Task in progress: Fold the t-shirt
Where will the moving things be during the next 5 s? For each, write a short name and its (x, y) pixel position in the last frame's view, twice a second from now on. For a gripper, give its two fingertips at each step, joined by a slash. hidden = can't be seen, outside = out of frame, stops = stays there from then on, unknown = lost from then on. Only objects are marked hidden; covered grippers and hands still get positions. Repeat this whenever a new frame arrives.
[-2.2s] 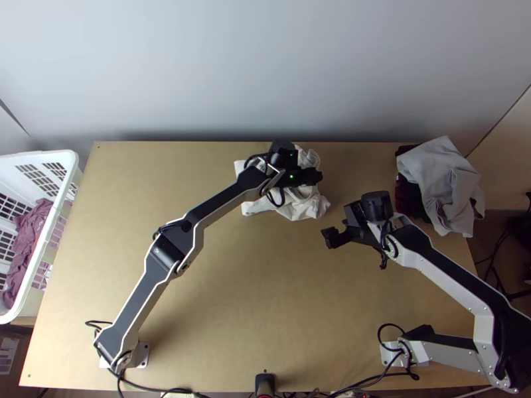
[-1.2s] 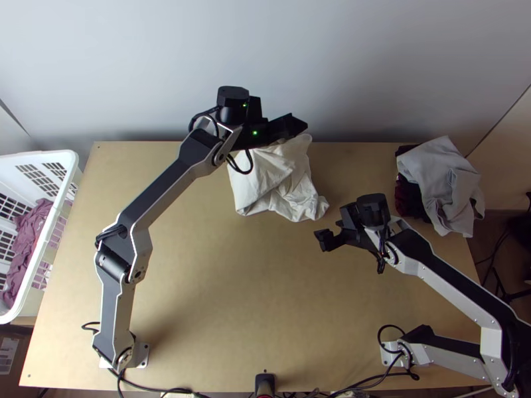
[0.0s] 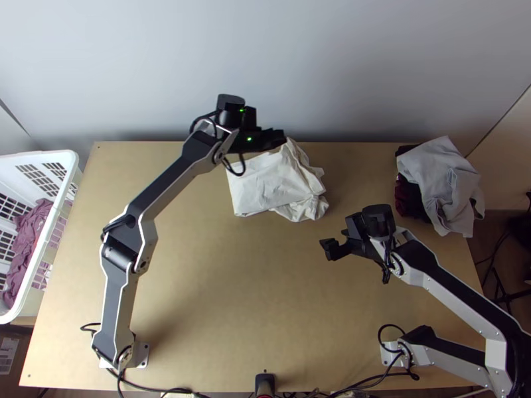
white t-shirt: (278, 182) (280, 183) (282, 185) (281, 185) (279, 184) (278, 184) (277, 184) (276, 184) (266, 181) (272, 171) (322, 137)
robot's left gripper: (285, 143)/(285, 143) (271, 164)/(271, 164) (286, 195)/(286, 195) (287, 188)/(288, 188) (265, 145)/(289, 143) (212, 154)/(237, 154) (179, 176)/(206, 177) (156, 178)/(184, 177) (144, 182)/(171, 179) (139, 187)/(167, 183) (140, 196)/(167, 192)
robot's right gripper: (318, 242)/(341, 232) (316, 247)/(339, 237) (316, 250)/(339, 239) (310, 248)/(334, 237) (324, 242)/(349, 235) (329, 227)/(354, 226) (311, 211)/(333, 212) (297, 197)/(318, 199) (279, 189)/(299, 191) (292, 178)/(295, 178) (336, 126)/(340, 127)

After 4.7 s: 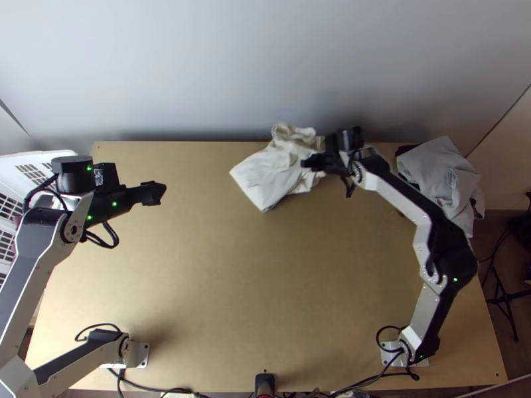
white t-shirt: (280, 165) (351, 119) (417, 99) (452, 120) (448, 142) (445, 164) (444, 174) (445, 176) stops
robot's left gripper: (139, 191)/(166, 188) (141, 197)/(168, 194) (145, 202)/(170, 199) (146, 208)/(170, 205) (142, 214)/(166, 212) (140, 217)/(165, 216) (140, 219)/(164, 219) (137, 222)/(162, 222) (137, 225)/(162, 225) (130, 231)/(155, 230) (126, 235)/(152, 235)
robot's right gripper: (307, 159)/(310, 159) (361, 104)/(365, 104) (441, 76)/(445, 77) (468, 111)/(472, 113) (459, 154)/(463, 155) (455, 194)/(459, 195) (458, 194)/(475, 199) (445, 204)/(474, 212) (432, 232)/(466, 236) (398, 240)/(430, 240) (384, 232)/(415, 229)

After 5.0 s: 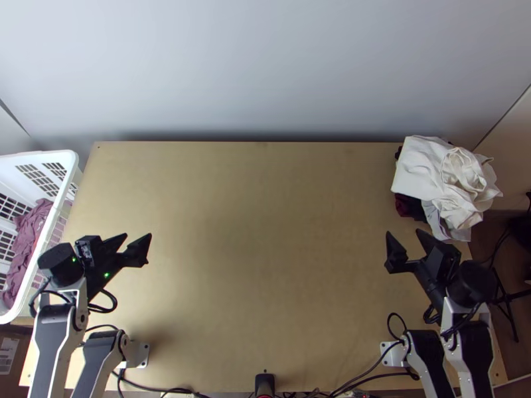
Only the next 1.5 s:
robot's left gripper: (126, 235)/(152, 235) (122, 239)/(149, 241) (121, 243)/(147, 245) (119, 245)/(146, 245)
robot's right gripper: (384, 232)/(415, 229) (382, 241)/(413, 236) (378, 244)/(409, 238) (377, 246)/(407, 241)

